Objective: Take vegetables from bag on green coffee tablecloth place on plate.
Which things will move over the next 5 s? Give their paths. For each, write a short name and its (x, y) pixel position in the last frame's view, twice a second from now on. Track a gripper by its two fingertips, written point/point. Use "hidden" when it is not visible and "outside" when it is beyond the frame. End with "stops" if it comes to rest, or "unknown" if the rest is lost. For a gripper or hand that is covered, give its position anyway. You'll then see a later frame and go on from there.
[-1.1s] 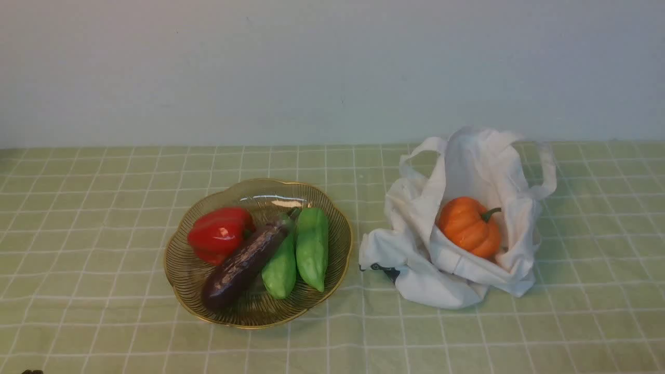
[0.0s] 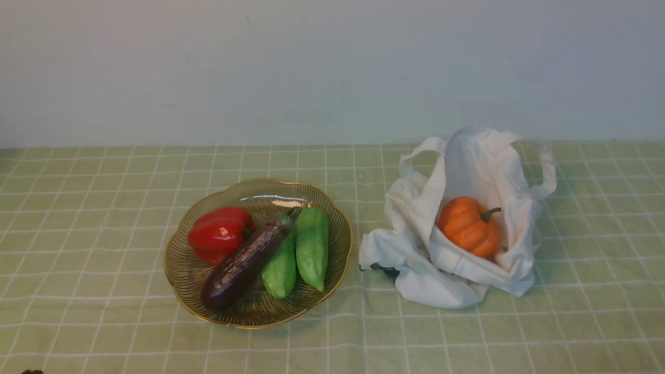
small orange pumpkin: (469, 229) (469, 229) (469, 229) (469, 229) (469, 229) (468, 228) (467, 224) (472, 219) (482, 208) (445, 154) (340, 215)
robot's right gripper: outside outside outside (639, 192)/(639, 192) (499, 218)/(500, 218) (484, 217)/(505, 219) (470, 197)/(507, 208) (466, 201)/(496, 212) (481, 199)/(485, 200) (497, 103)/(500, 104) (312, 189)/(315, 189)

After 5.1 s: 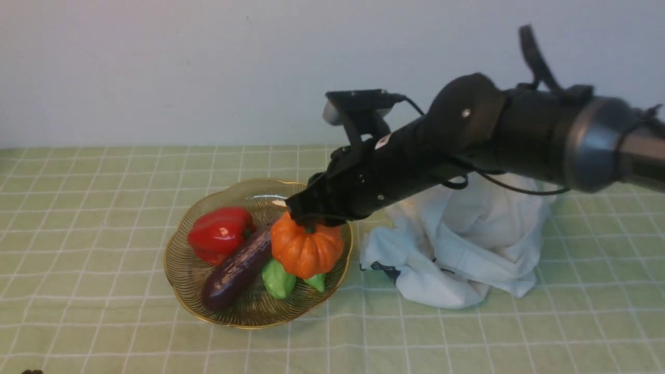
small orange pumpkin: (306, 243) (299, 237) (296, 229) stops
robot's right gripper: (301, 214)/(304, 213) (277, 197)/(288, 194) (295, 130)/(331, 124) outside outside outside outside outside outside outside outside

